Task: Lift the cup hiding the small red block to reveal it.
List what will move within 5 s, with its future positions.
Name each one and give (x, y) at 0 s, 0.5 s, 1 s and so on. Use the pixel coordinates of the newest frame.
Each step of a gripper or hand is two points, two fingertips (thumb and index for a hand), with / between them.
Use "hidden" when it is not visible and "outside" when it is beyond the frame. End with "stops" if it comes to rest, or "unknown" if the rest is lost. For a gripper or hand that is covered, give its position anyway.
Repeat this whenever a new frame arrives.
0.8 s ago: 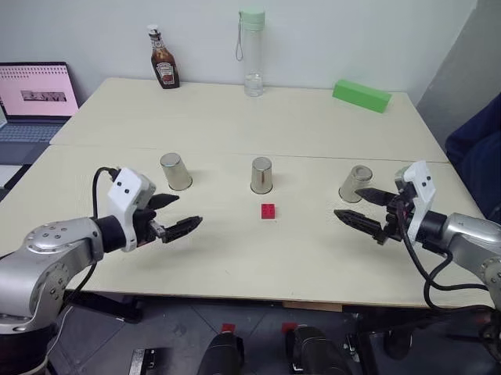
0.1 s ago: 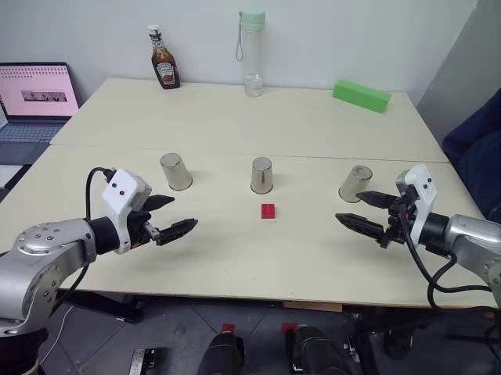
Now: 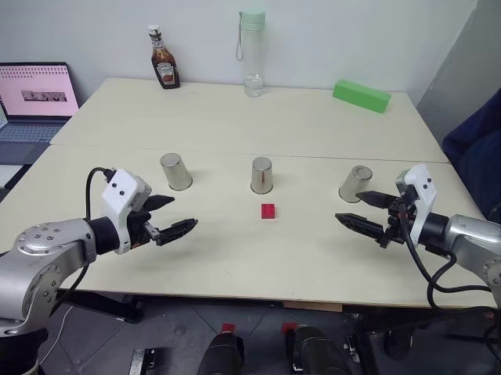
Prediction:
steel cup: (261, 176) (261, 176) (261, 176) (258, 173) (267, 204) (292, 187) (316, 171) hidden hidden (348, 185) (344, 184)
steel cup: (355, 184) (355, 184) (355, 184) (355, 184) (355, 184) (318, 185) (280, 186) (260, 180) stops
left gripper: (198, 220)/(175, 198) (198, 219)/(176, 197) (198, 218)/(176, 196) (198, 218)/(176, 195) (198, 220)/(175, 197) (199, 218)/(177, 195) (200, 217)/(179, 194) (200, 218)/(179, 194) (200, 219)/(179, 195) (215, 213)/(194, 189) (263, 213)/(245, 183)
right gripper: (335, 215)/(355, 195) (335, 213)/(356, 193) (336, 212)/(356, 192) (336, 213)/(356, 193) (337, 211)/(358, 192) (337, 211)/(358, 191) (338, 210)/(359, 191) (338, 210)/(359, 190) (338, 209)/(360, 190) (343, 205)/(367, 187) (344, 196)/(369, 185)
hand on the left: outside outside outside outside outside outside (288, 187)/(268, 198) (273, 180)/(251, 192) (279, 178)/(255, 198) outside outside
hand on the right: outside outside (415, 149)/(401, 151) (263, 190)/(245, 180) (279, 216)/(254, 215) (302, 197)/(278, 197) (325, 178)/(301, 180) outside outside (430, 176)/(414, 173) outside

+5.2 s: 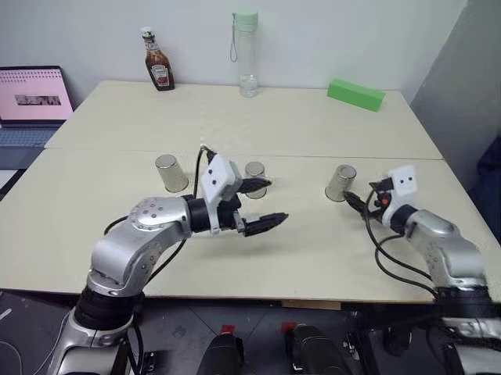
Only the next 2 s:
steel cup: (341, 184) (344, 184) (348, 175) (374, 187) (376, 201)
right gripper: (343, 192)/(369, 184) (328, 181)/(356, 175) (334, 172)/(362, 167) (359, 182)/(388, 176) (359, 200)/(389, 192)

